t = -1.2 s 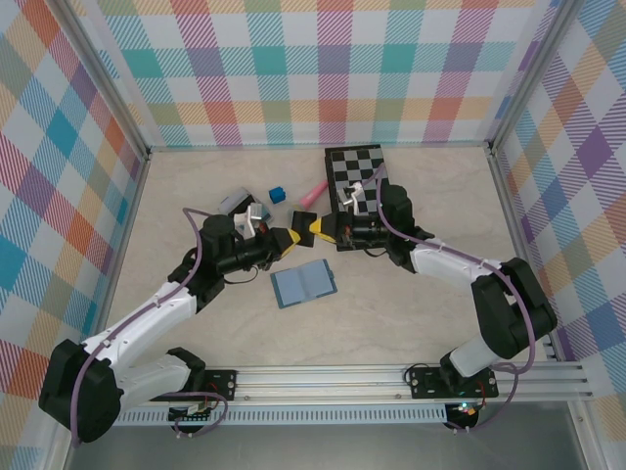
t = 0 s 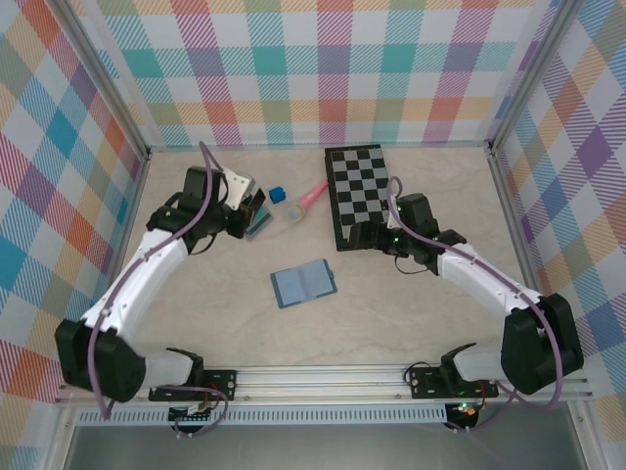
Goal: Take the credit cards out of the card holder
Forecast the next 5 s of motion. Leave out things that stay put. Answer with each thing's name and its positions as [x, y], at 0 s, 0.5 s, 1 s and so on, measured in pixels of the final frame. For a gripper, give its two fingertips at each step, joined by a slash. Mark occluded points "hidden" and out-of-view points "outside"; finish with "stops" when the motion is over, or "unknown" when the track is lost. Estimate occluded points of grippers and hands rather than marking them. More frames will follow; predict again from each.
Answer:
black credit card: [255, 204] [251, 205] [246, 206] [242, 208] stops
robot's left gripper: [254, 219]/[254, 219] [240, 203]/[240, 203] [245, 210]/[245, 210] [243, 214]/[243, 214] [237, 207]/[241, 217] [223, 182]/[234, 192] [234, 242]/[247, 246] [267, 287]/[275, 287] [276, 295]/[282, 294] [280, 294]/[284, 294] [285, 294]/[289, 294]
robot's right gripper: [355, 231]/[384, 235] [357, 233]/[386, 237] [359, 231]/[388, 235] [362, 229]/[392, 233] [362, 229]/[392, 233] [355, 233]/[383, 236] [320, 255]/[343, 253] [314, 275]/[333, 273] stops

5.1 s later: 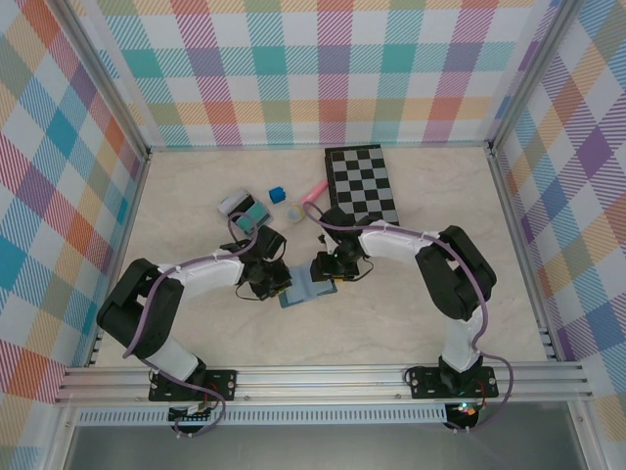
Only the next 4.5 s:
robot's left gripper: [289, 293]/[291, 293] [302, 284]/[302, 284] [283, 277]/[296, 278] [204, 234]/[243, 240] [170, 248]/[207, 253] [179, 246]/[213, 253] [200, 231]/[232, 243] [203, 228]/[234, 240] stops
robot's right gripper: [316, 278]/[331, 277] [316, 279]/[327, 278] [312, 273]/[334, 271] [352, 209]/[389, 206] [423, 212]/[459, 219] [427, 229]/[462, 233] [419, 221]/[454, 223] stops

